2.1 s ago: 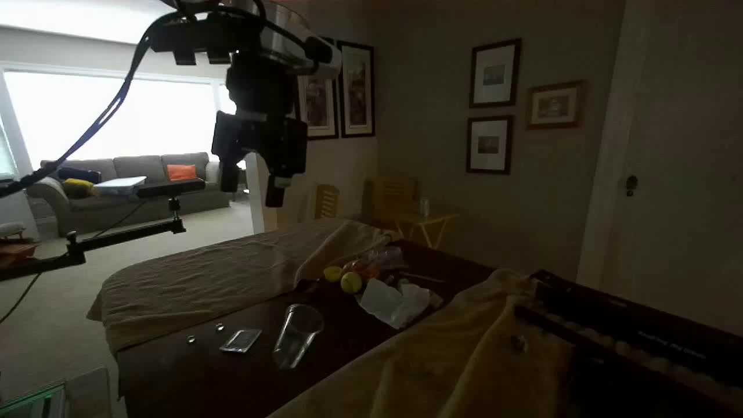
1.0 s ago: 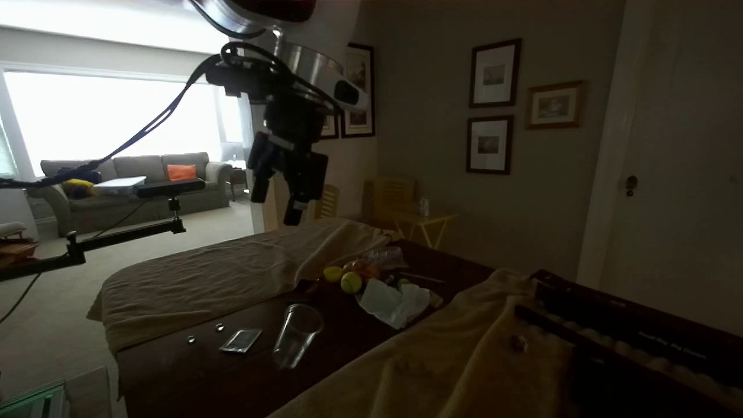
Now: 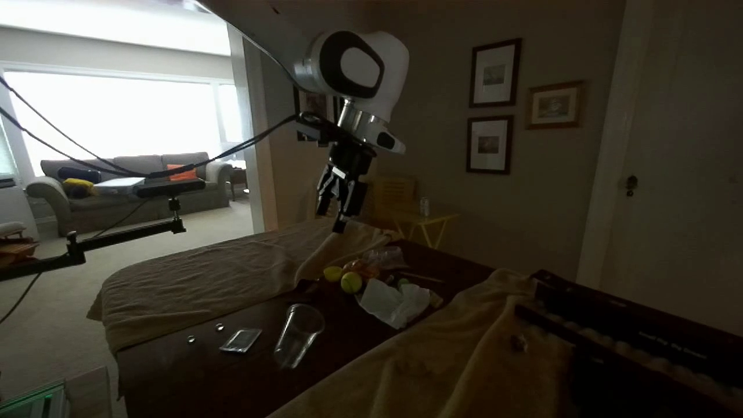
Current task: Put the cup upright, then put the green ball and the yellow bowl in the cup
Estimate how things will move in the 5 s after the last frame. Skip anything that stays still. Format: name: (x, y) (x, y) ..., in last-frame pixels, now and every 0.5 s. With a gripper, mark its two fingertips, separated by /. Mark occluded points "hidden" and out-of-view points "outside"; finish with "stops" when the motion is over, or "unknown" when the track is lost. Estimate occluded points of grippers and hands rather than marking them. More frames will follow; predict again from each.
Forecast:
gripper: (338, 233)/(322, 217) (329, 240)/(316, 227) (323, 241)/(315, 229) (297, 253)/(293, 246) (307, 283)/(303, 274) (319, 287)/(316, 280) (317, 287)/(313, 283) (305, 288)/(300, 288) (306, 293)/(301, 292) (305, 320)/(301, 319) (306, 327)/(304, 327)

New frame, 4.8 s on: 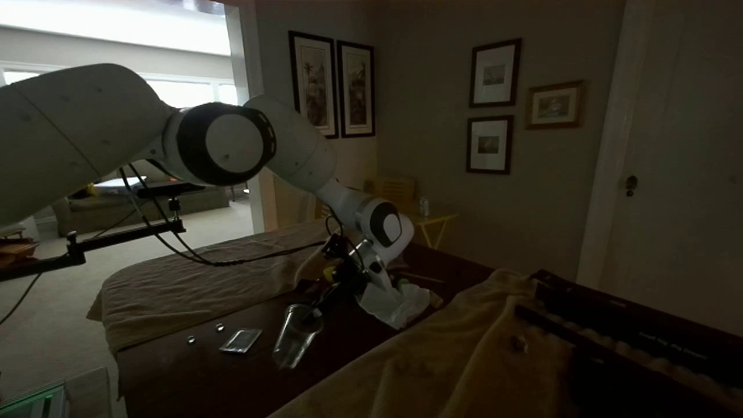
clear plastic cup: (298, 336) (302, 337) (297, 332) (332, 302) (362, 279) (389, 260) (407, 252) (425, 249) (441, 250) (445, 253) (447, 256)
gripper: (305, 325)/(302, 324) (305, 328)/(304, 328) (305, 328)/(305, 328) (340, 294)/(341, 295) (365, 257)/(365, 257) (387, 251)/(388, 251) (394, 242)/(395, 241) (421, 242)/(422, 242) (438, 242)/(439, 241) (447, 241)/(447, 241) (441, 255)/(442, 255)

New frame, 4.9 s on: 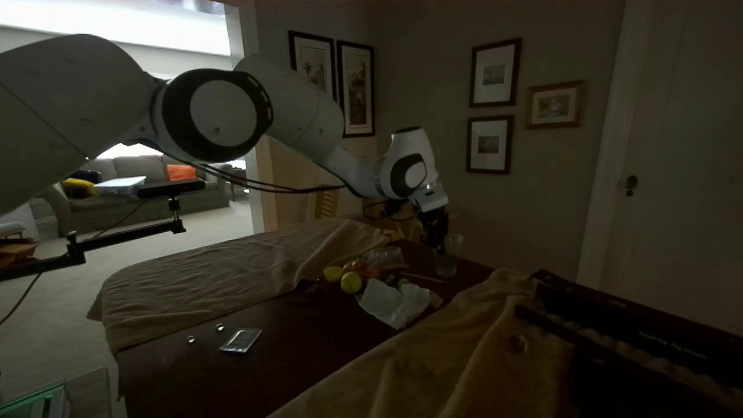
clear plastic cup: (448, 255) (442, 259) (436, 263) (432, 264) (433, 261) (432, 262) (430, 263) (427, 265) (423, 267) stops
gripper: (442, 254)/(442, 253) (437, 264)/(437, 263) (432, 266)/(432, 265) (430, 263)/(430, 262) (431, 260)/(431, 259) (431, 262)/(431, 261) (429, 262)/(429, 261) (426, 264)/(427, 264) (422, 265)/(423, 264) stops

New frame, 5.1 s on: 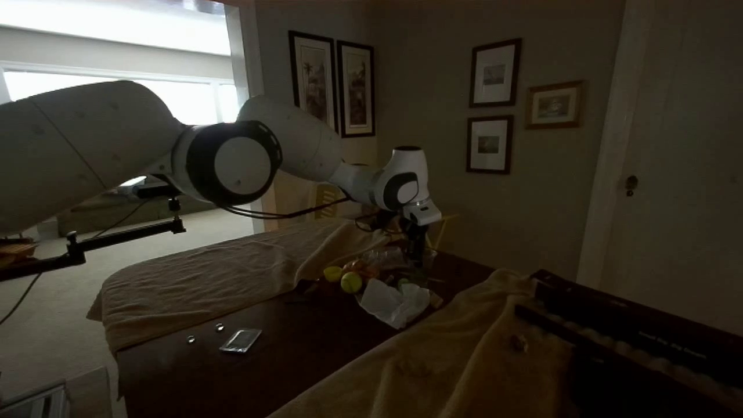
gripper: (419, 267)/(419, 266) (420, 267)/(421, 266) (424, 265)/(424, 264) (425, 264)/(425, 263) (423, 267)/(425, 261) (422, 267)/(426, 252) (424, 256)/(428, 239) (402, 230)/(402, 218) (389, 226)/(380, 218) (375, 239)/(359, 231) (360, 259)/(343, 250)

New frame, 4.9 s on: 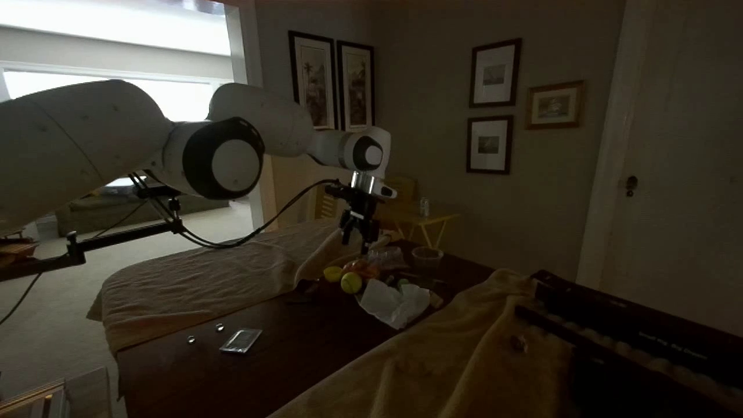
green tennis ball: (351, 282) (351, 282) (351, 282) (351, 282) (351, 282) (353, 283) (357, 280) (367, 268) (389, 247) (413, 242) (424, 239)
gripper: (364, 254)/(346, 245) (356, 267)/(339, 258) (356, 281)/(339, 271) (355, 283)/(338, 273) (357, 284)/(340, 273) (359, 290)/(343, 279) (357, 290)/(345, 282) (369, 271)/(359, 265) (388, 251)/(378, 247) (415, 247)/(405, 243) (426, 244)/(416, 239)

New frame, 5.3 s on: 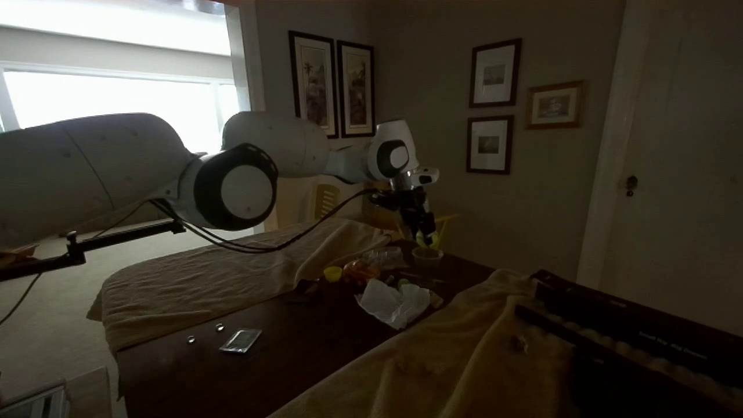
green tennis ball: (426, 239) (428, 241) (429, 244) (429, 245) (428, 246) (426, 265) (426, 273) stops
gripper: (429, 244)/(418, 239) (432, 245)/(421, 240) (432, 248)/(421, 242) (433, 252)/(421, 246) (432, 250)/(418, 245) (431, 249)/(413, 242) (432, 248)/(412, 240) (424, 238)/(404, 232) (405, 231)/(385, 225) (380, 241)/(360, 232) (357, 257)/(334, 247)

